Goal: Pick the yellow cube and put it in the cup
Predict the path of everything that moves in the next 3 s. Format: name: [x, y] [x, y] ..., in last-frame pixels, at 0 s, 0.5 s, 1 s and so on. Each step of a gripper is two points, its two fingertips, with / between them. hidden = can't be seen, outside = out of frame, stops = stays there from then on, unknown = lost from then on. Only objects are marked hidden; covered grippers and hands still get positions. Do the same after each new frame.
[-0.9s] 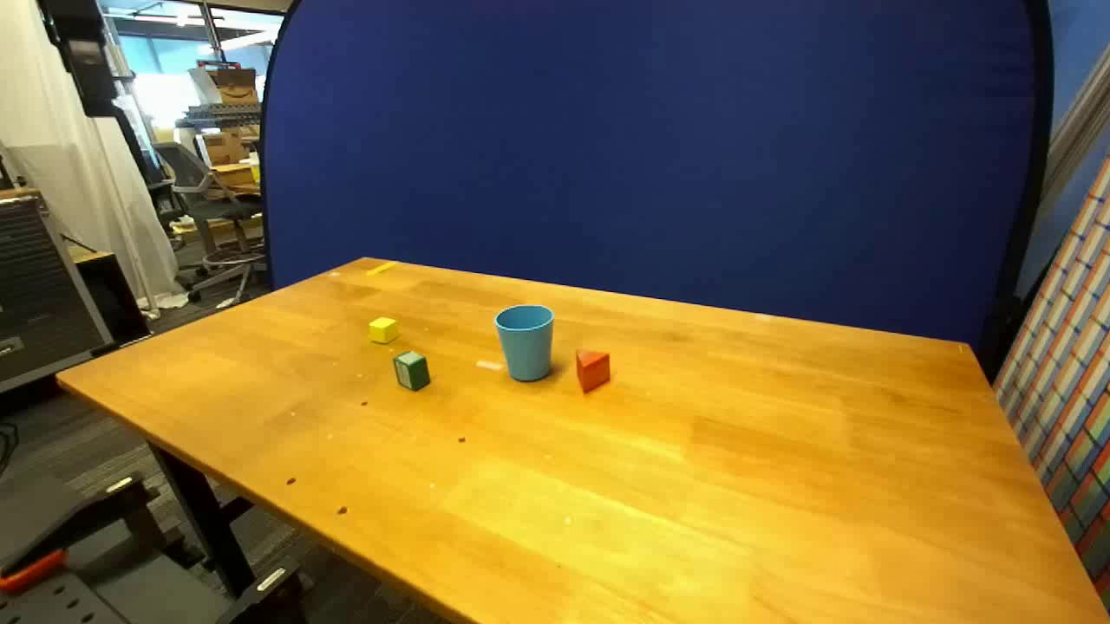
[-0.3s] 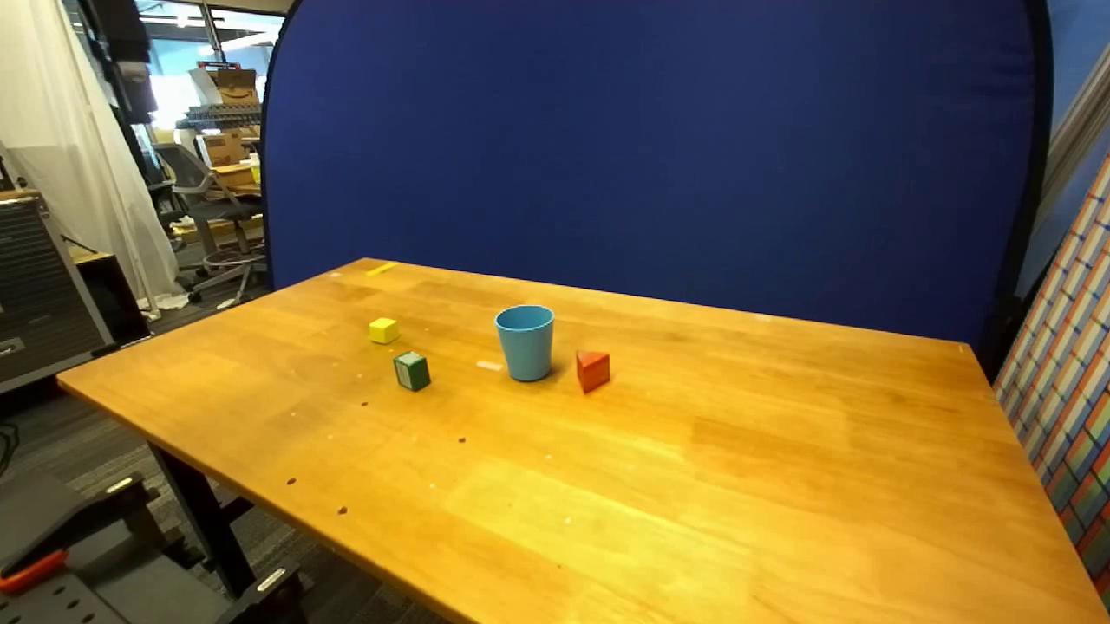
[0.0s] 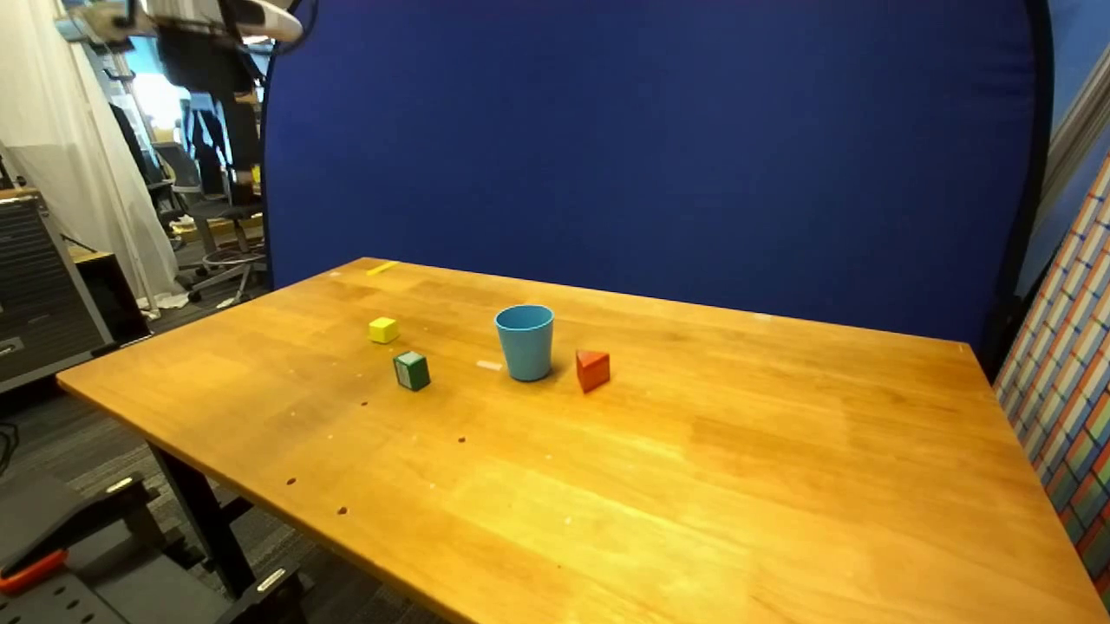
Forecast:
yellow cube: [383, 329] [383, 329] [383, 329] [383, 329] [394, 319] [441, 281] [489, 266]
robot gripper: [212, 191]/[245, 208] [278, 275]/[306, 294] [342, 315]/[364, 331] [373, 326]/[389, 338] [394, 320]/[402, 330] [442, 283]/[446, 293] [492, 269]/[491, 279]

